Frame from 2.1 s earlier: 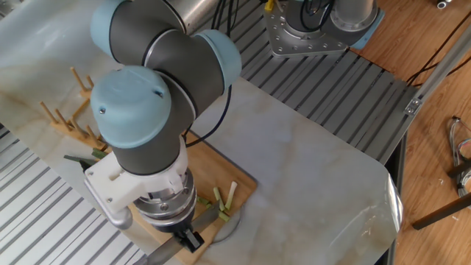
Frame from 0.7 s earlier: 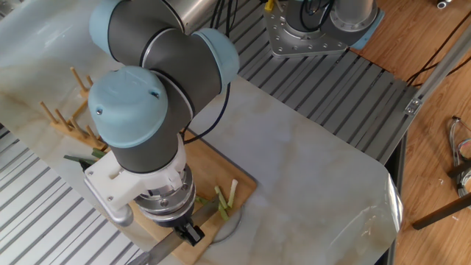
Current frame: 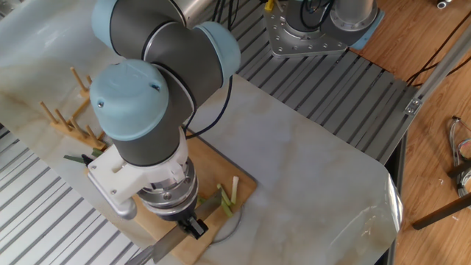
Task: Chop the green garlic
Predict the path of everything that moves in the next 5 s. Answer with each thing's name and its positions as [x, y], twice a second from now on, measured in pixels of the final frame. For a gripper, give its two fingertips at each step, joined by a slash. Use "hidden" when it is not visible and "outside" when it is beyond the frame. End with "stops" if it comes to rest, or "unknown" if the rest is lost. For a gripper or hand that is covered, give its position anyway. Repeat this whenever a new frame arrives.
steel kitchen knife: [178, 233] [179, 231] [177, 232] [184, 235] [199, 234] [208, 231] [212, 228] [217, 226] [220, 226] [219, 220] [220, 219]
gripper: [187, 227]/[187, 227] [189, 222]/[189, 222] [187, 222]/[186, 221] [195, 226]/[194, 225] [212, 226]/[212, 225] [226, 215]/[226, 214] [232, 211]/[231, 211] [233, 207]/[233, 207] [236, 205]/[236, 205] [235, 201]/[234, 201] [232, 199]/[231, 198]

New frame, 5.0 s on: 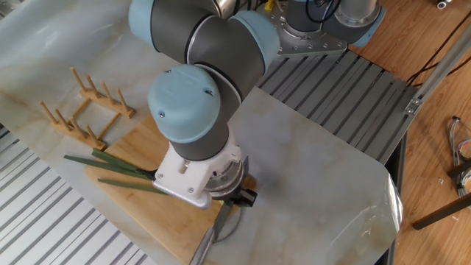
steel kitchen knife: [220, 219] [222, 216] [224, 212] [222, 207] [225, 204] [229, 200] [232, 199] stops
gripper: [232, 199]/[231, 199] [230, 198]/[230, 198] [232, 198]/[231, 198] [228, 193]/[227, 193] [228, 190]/[228, 190] [233, 186]/[233, 186] [233, 186]/[232, 186] [232, 187]/[232, 187] [230, 185]/[229, 185] stops

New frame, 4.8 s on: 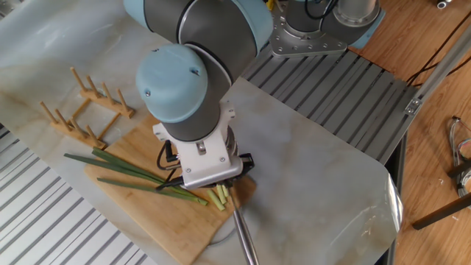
steel kitchen knife: [233, 197] [233, 197] [233, 197] [228, 200] [219, 207] [208, 217] [202, 223] [198, 225] [197, 225] [196, 223] [195, 220]
gripper: [232, 182]/[231, 182] [227, 182]/[226, 182] [224, 182]/[224, 182] [234, 183]/[233, 183] [231, 189]/[230, 189] [226, 197]/[226, 197] [224, 203]/[224, 203] [220, 207]/[220, 207] [220, 208]/[219, 208] [218, 207]/[218, 206] [218, 204]/[218, 203]

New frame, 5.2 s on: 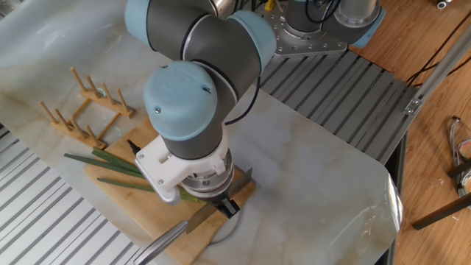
steel kitchen knife: [196, 219] [198, 215] [201, 212] [203, 208] [203, 204] [205, 201] [206, 199] [207, 200] stops
gripper: [219, 201]/[219, 201] [221, 197]/[220, 196] [224, 193]/[224, 192] [225, 188]/[225, 188] [224, 183]/[224, 182] [224, 178]/[224, 177] [224, 173]/[224, 173] [228, 175]/[228, 175] [228, 178]/[228, 178] [226, 182]/[226, 182] [223, 185]/[223, 184]

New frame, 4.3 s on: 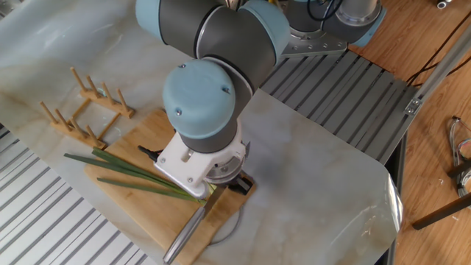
steel kitchen knife: [208, 204] [207, 204] [205, 203] [204, 203] [204, 201] [205, 203] [206, 205] [202, 204] [188, 204] [170, 205] [160, 210]
gripper: [227, 180]/[227, 180] [224, 184]/[224, 184] [223, 185]/[222, 184] [221, 182]/[221, 182] [221, 178]/[220, 178] [219, 176]/[219, 176] [221, 178]/[221, 177] [222, 180]/[222, 180] [208, 174]/[207, 174] [185, 176]/[185, 175] [169, 184]/[169, 184]

